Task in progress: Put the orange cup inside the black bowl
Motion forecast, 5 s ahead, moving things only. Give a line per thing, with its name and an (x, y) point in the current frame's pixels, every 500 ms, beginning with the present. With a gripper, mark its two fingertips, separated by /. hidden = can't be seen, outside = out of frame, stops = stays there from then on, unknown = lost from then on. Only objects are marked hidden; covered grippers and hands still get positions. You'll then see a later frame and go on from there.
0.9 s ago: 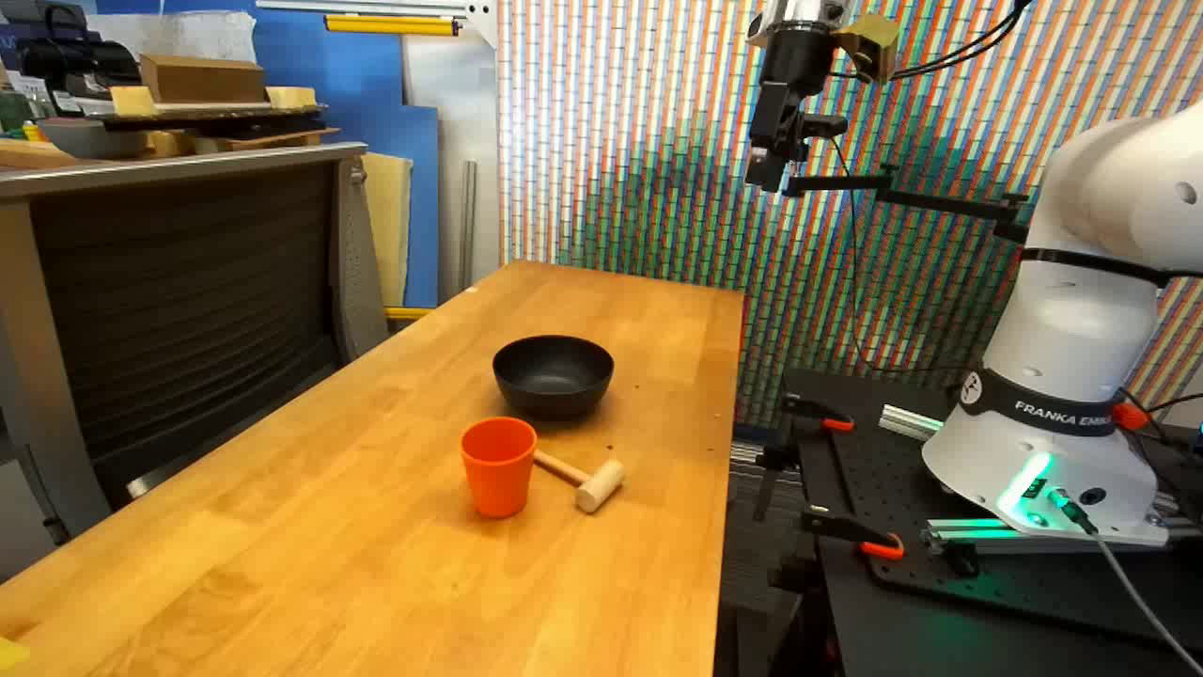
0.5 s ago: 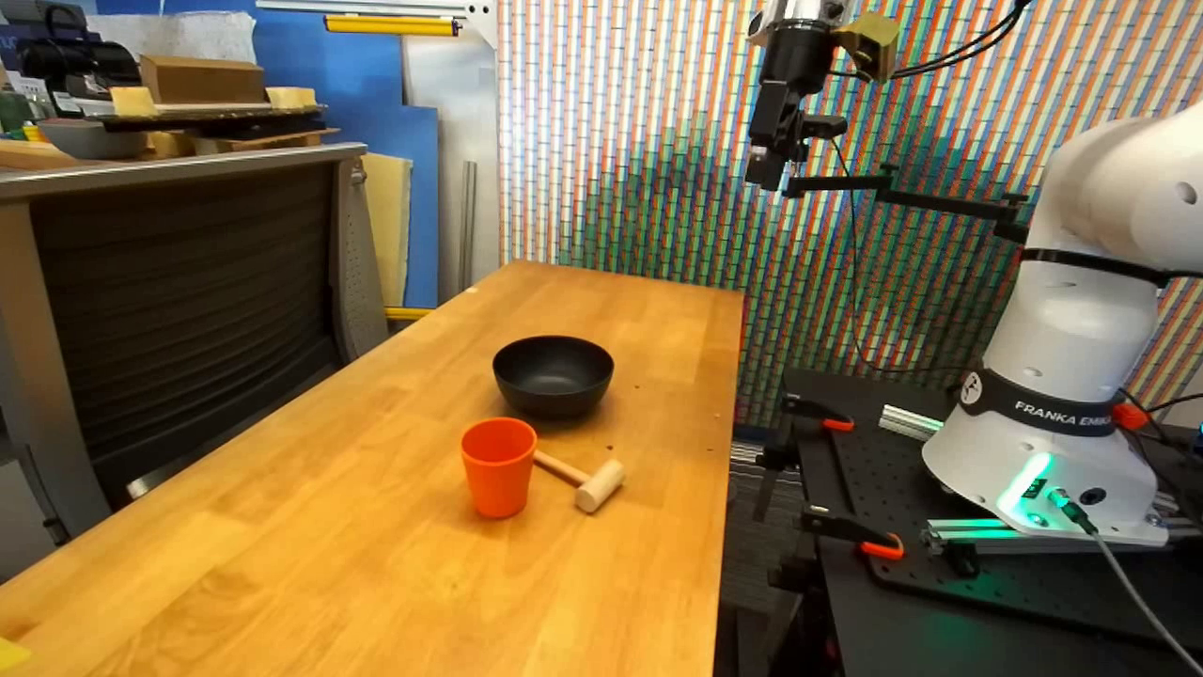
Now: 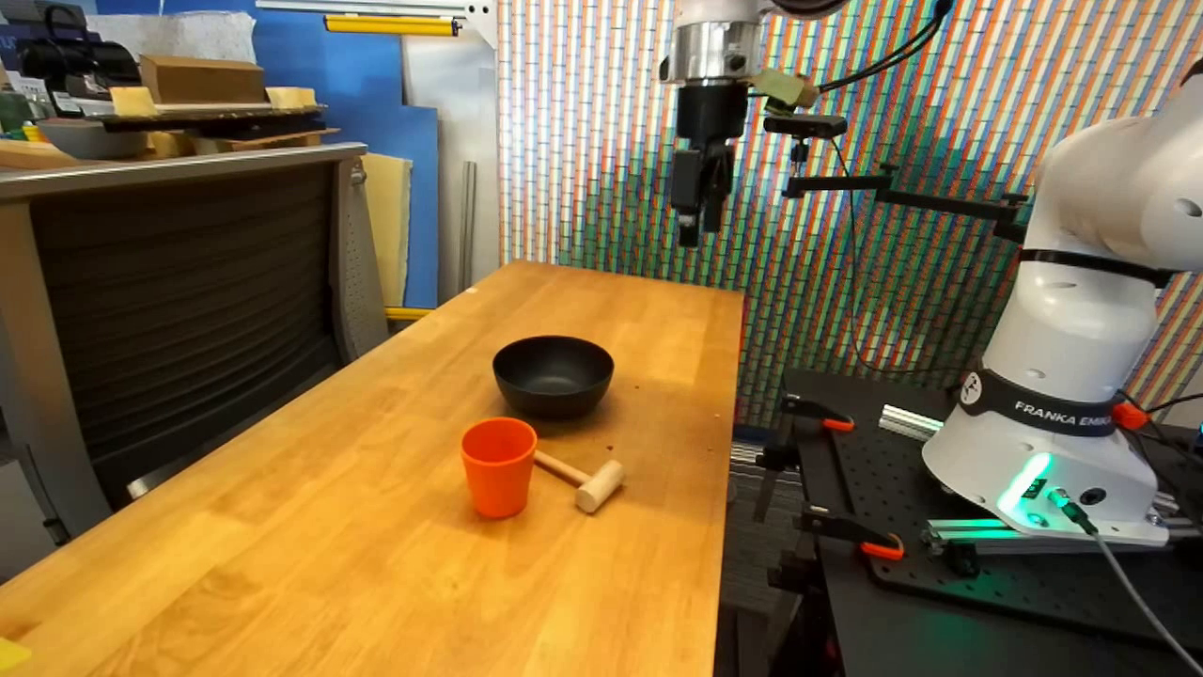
orange cup: (498, 466) (498, 466) (498, 466) (456, 463) (470, 451) (429, 377) (462, 321) (519, 299) (588, 332) (581, 328) (571, 334)
gripper: (710, 232)/(689, 247) (616, 295)/(603, 333) (513, 374)/(497, 423) (473, 426)/(457, 459) (469, 433)/(465, 439) (436, 365)/(433, 368) (450, 257)/(447, 259) (524, 272)/(520, 274) (615, 323)/(612, 325) (601, 317)/(598, 319) (570, 300)/(567, 302)

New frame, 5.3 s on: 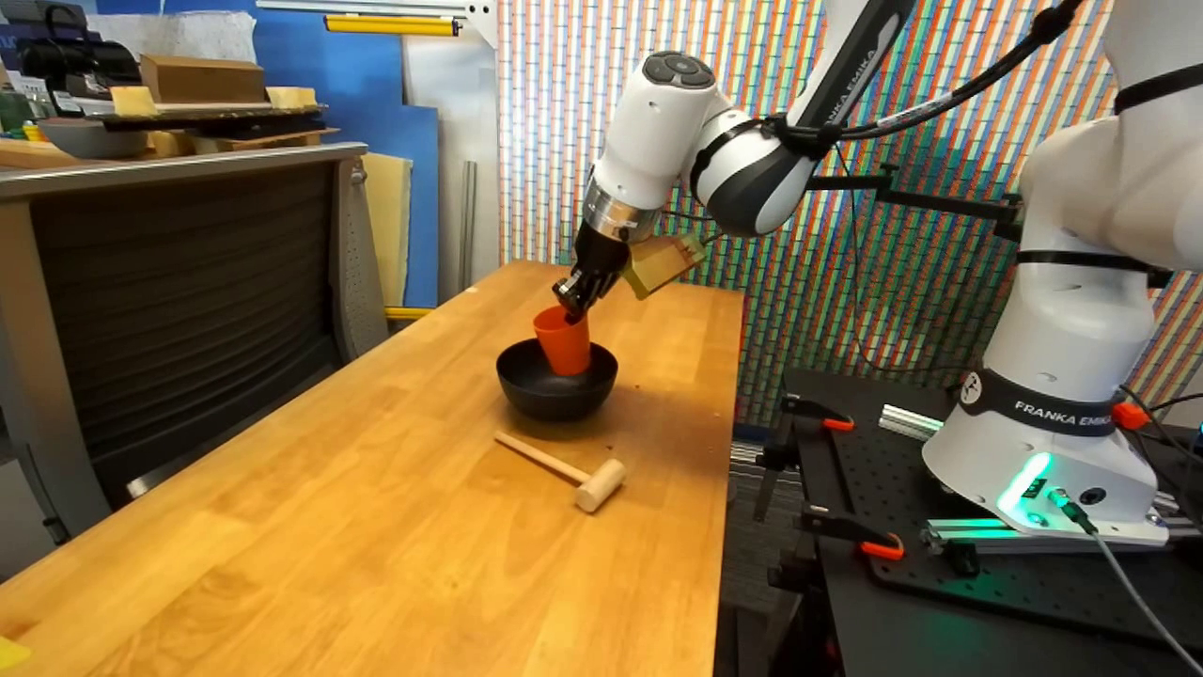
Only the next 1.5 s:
gripper: (573, 321)/(570, 323) (562, 343)/(559, 345) (572, 323)/(547, 336) (627, 281)/(593, 307)

